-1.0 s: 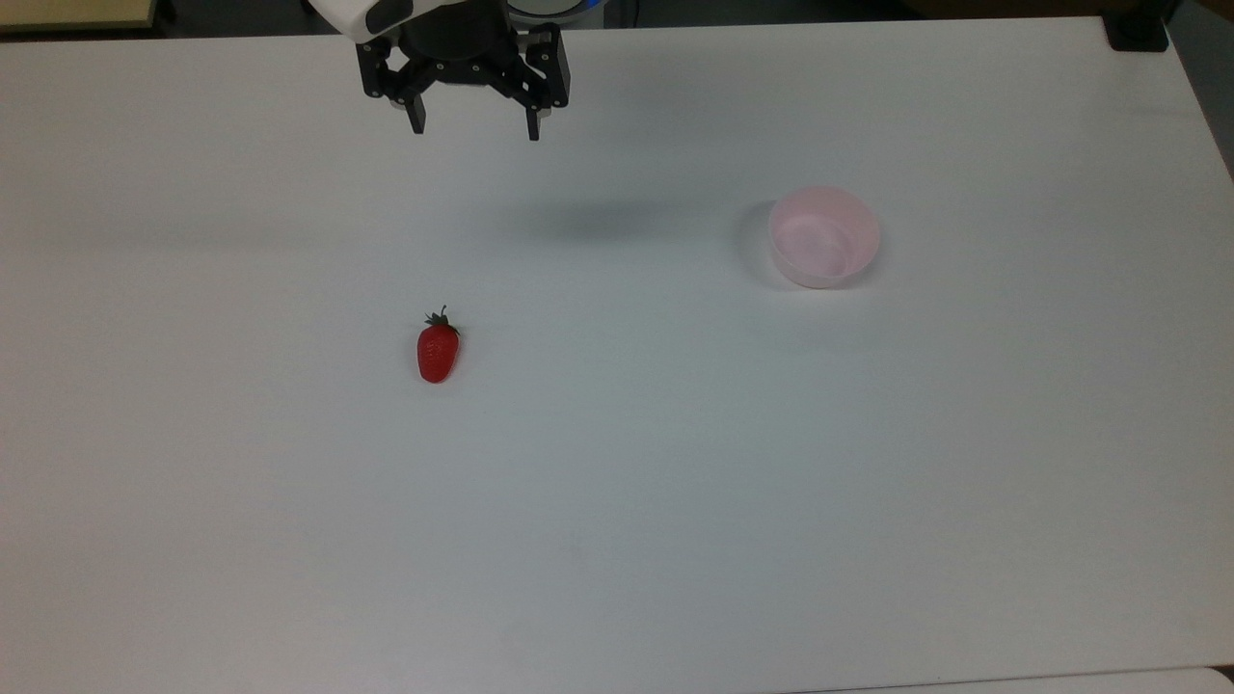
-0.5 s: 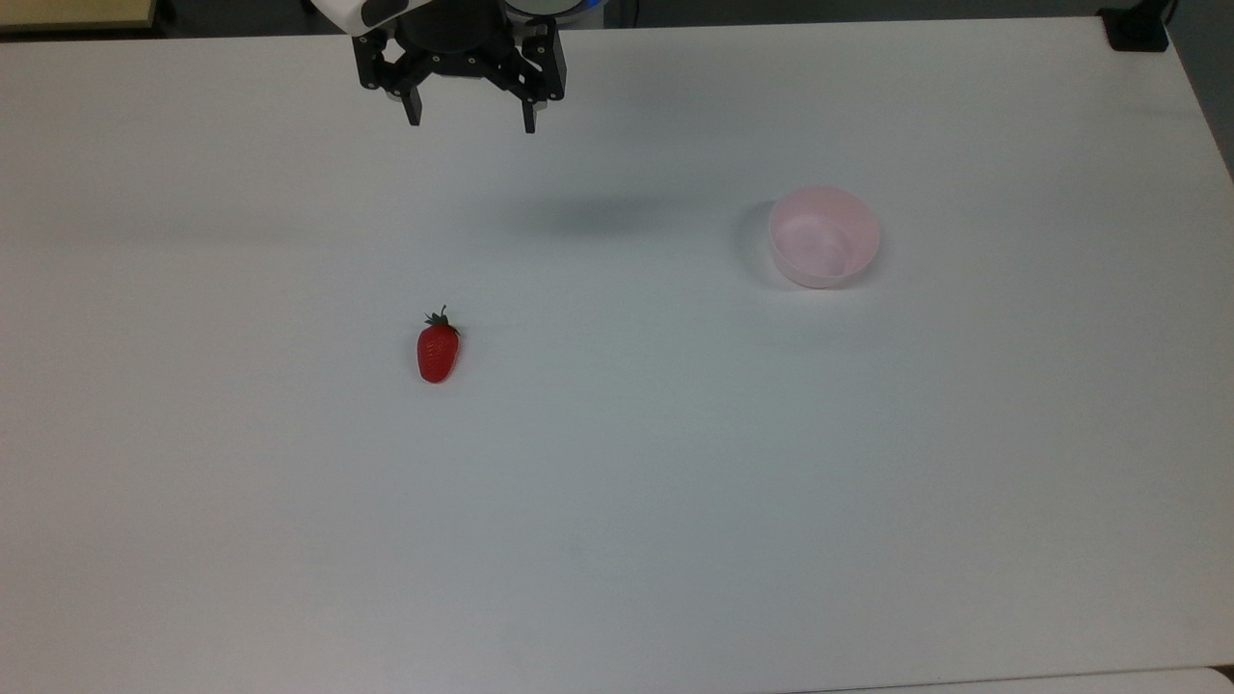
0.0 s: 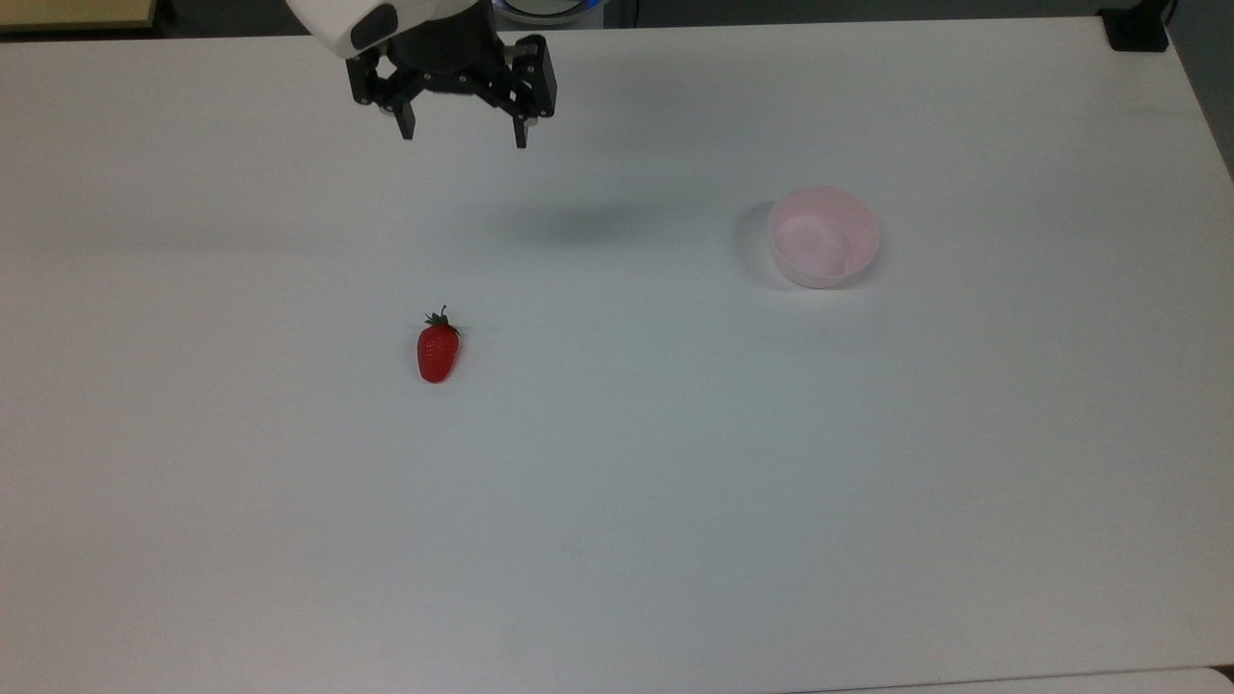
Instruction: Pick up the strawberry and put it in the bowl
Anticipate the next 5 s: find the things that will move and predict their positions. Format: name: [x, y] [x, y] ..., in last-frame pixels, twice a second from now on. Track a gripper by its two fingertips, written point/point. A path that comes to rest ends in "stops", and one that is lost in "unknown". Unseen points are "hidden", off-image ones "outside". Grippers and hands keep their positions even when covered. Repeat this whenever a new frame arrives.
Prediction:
red strawberry: [438, 349] [438, 349] [435, 350] [434, 352] [452, 354] [599, 293] [740, 242] [812, 230] [826, 240] [811, 246] [810, 245]
gripper: [414, 133]/[517, 141] [375, 204]/[468, 216] [374, 295]/[452, 316] [393, 333]/[453, 351] [432, 342]/[469, 352] [568, 287]/[608, 288] [725, 235]/[762, 229] [820, 211]/[855, 205] [814, 225]/[876, 216] [679, 203]/[769, 206] [500, 109]/[603, 126]

